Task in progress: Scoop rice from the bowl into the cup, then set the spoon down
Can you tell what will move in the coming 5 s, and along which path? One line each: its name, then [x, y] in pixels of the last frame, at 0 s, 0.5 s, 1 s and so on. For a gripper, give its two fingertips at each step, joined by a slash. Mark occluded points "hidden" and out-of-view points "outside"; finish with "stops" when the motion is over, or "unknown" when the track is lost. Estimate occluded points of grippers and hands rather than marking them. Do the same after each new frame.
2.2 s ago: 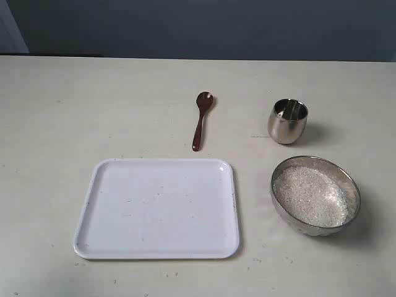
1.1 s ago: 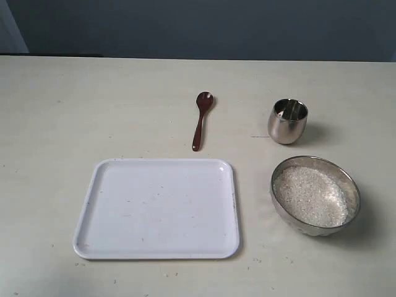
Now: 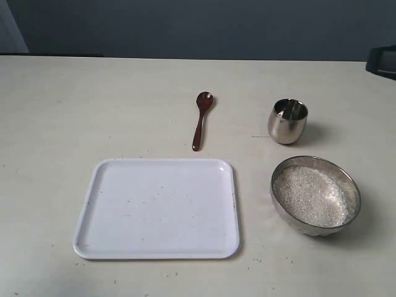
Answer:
dark red wooden spoon: [202, 119] [202, 119] [202, 119] [201, 119] [195, 118] [189, 118] [196, 105] [213, 91] [249, 102] [309, 147] [348, 179]
robot's right gripper: [367, 60]/[367, 60] [295, 70]/[295, 70] [213, 88]/[213, 88] [194, 121]/[212, 112] [185, 132]/[206, 126] [193, 142]/[201, 140] [203, 131]/[212, 126] [242, 138]/[251, 131] [256, 100]/[268, 93] [354, 178]/[367, 168] outside

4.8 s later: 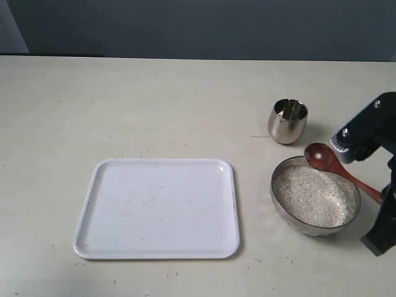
dark red wooden spoon: [345, 174] [350, 187] [349, 199] [346, 202] [332, 204] [323, 209] [333, 212] [333, 208] [332, 199] [331, 189] [332, 174]
robot's right gripper: [392, 218]/outside outside outside [392, 245]/outside [369, 245]/[379, 235] [360, 254]/[371, 245] [373, 269]/[385, 260] [362, 260]/[375, 253] [361, 253]/[375, 246] [353, 241]/[366, 235] [360, 238]/[375, 234]

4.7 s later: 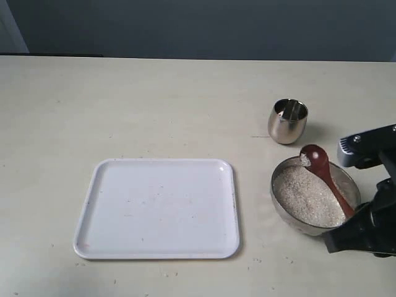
dark red wooden spoon: [330, 184] [333, 168] [336, 154] [339, 142] [328, 130] [313, 118] [310, 108] [316, 105] [317, 108] [315, 111] [313, 110]
robot's right gripper: [353, 238]/[367, 233] [356, 232]/[371, 229] [352, 212]/[367, 209] [353, 198]/[368, 195] [332, 170]/[345, 169] [315, 153]/[326, 151] [322, 152]/[334, 149] [334, 144]/[346, 140] [338, 143]/[349, 138] [337, 147]/[348, 142] [342, 144]/[352, 138]

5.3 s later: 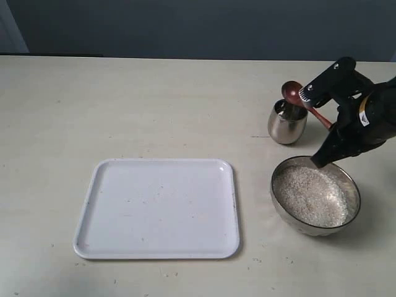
dark red wooden spoon: [311, 110] [319, 110] [320, 111] [310, 92] [226, 122] [164, 194] stops
robot's right gripper: [338, 144]/[347, 137] [346, 143]/[355, 135] [348, 143]/[358, 135] [343, 119]/[356, 113] [230, 167]/[240, 160] [183, 237]/[192, 228] [172, 238]/[195, 221] [178, 206]/[178, 206] [168, 233]/[168, 233] [163, 239]/[163, 239] [226, 130]/[226, 130]

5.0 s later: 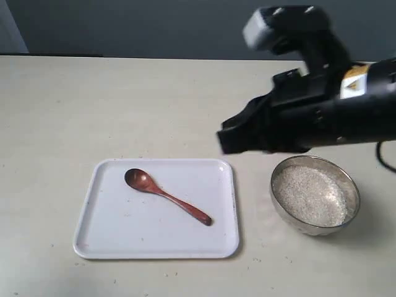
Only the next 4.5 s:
robot's right gripper: [226, 130]/[226, 130] outside outside outside stops

